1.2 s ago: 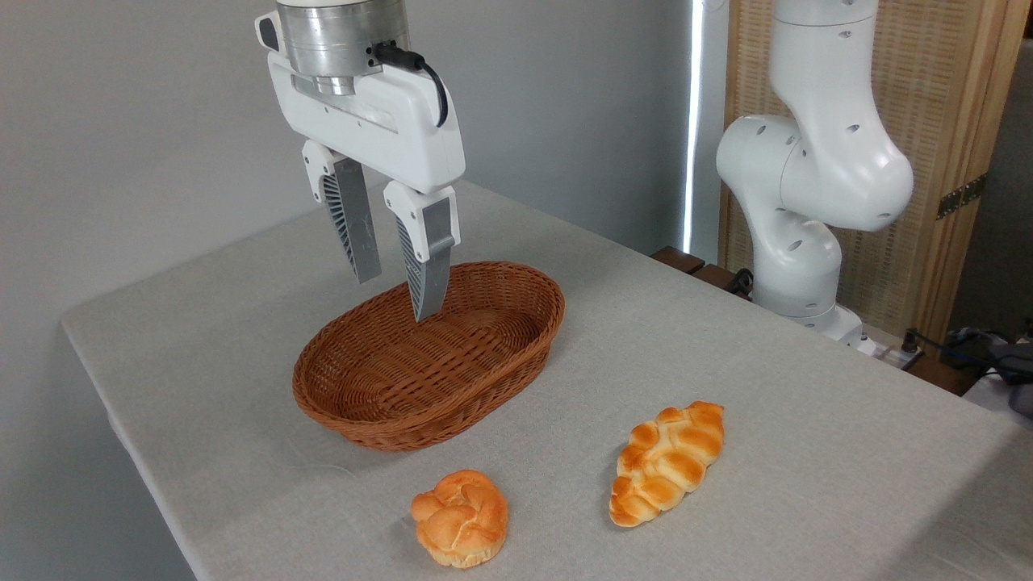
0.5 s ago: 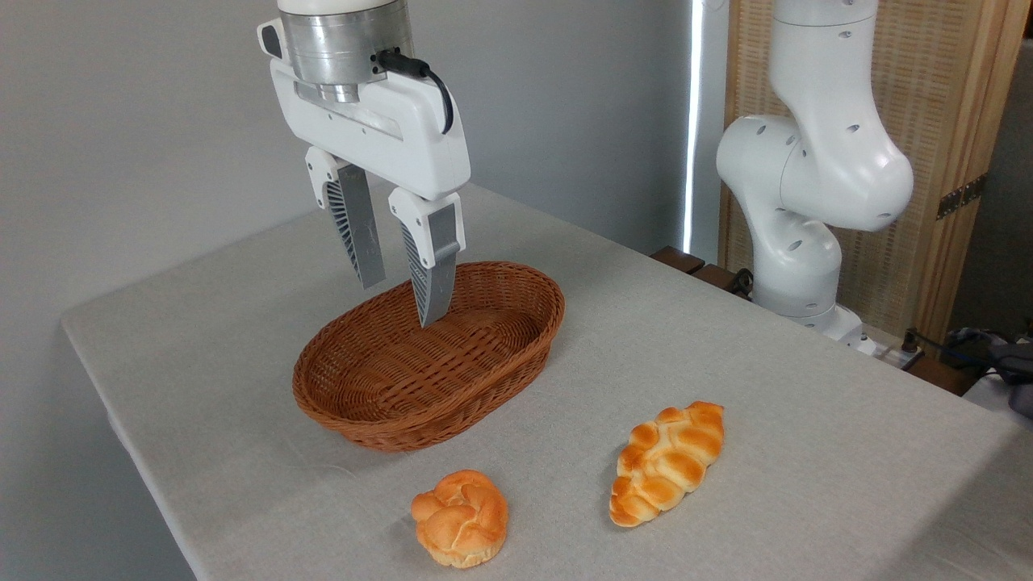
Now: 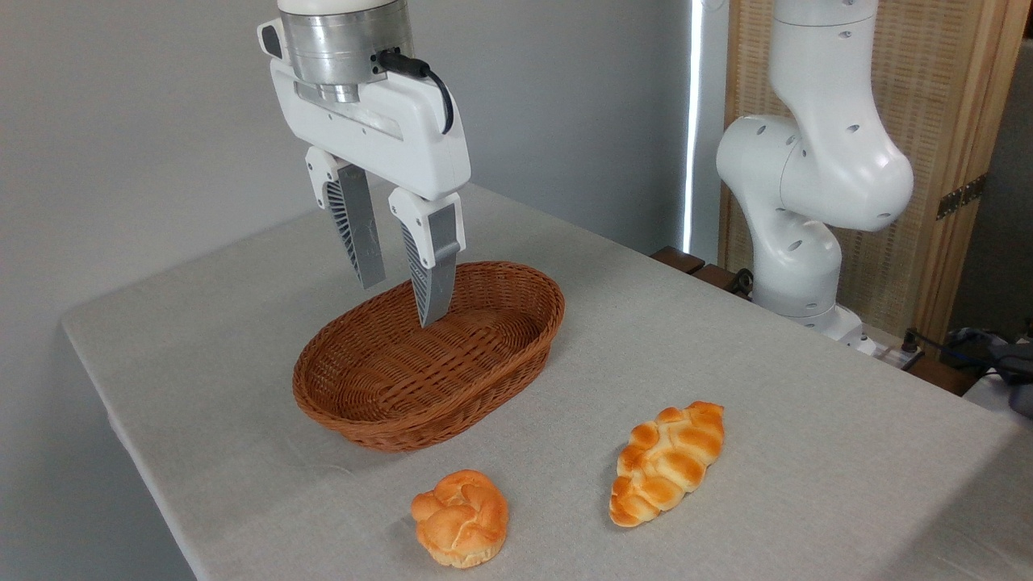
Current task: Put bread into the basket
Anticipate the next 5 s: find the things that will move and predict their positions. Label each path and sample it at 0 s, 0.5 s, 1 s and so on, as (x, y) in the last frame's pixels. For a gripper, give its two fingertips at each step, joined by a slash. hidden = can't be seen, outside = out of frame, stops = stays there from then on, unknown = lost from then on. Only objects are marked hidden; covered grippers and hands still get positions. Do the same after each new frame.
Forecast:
round knotted bread roll: (462, 518) (462, 518) (462, 518) (462, 518) (463, 520) (465, 522) (467, 525) (467, 527) (458, 513) (425, 438) (390, 364)
white gripper with grey fingers: (374, 284)/(434, 323) (404, 296)/(463, 336) (434, 308)/(492, 350) (435, 373)/(489, 418) (434, 435)/(482, 482) (445, 472)/(487, 518) (454, 503)/(490, 546) (456, 507)/(485, 539) (448, 493)/(475, 520) (413, 415)/(446, 442) (375, 344)/(414, 372)

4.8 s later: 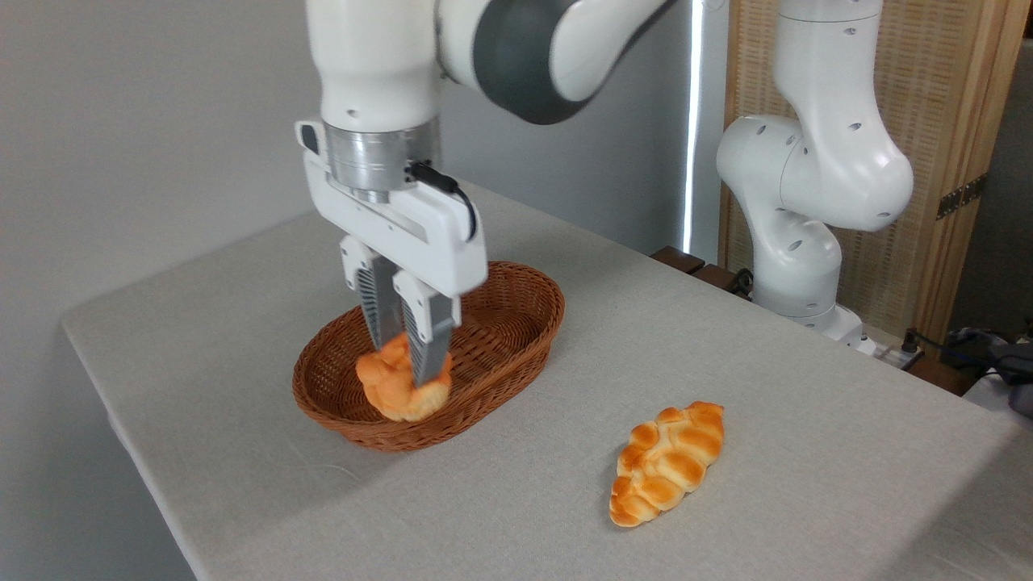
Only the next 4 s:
round knotted bread roll: (403, 376) (370, 347) (381, 373) (378, 376) stops
white gripper with grey fingers: (389, 353)/(428, 382) (353, 331)/(392, 355) (363, 357)/(403, 378) (356, 350)/(405, 373) (350, 343)/(406, 368) (387, 341)/(455, 358) (407, 304)/(470, 338) (409, 285)/(468, 326) (399, 279)/(455, 320)

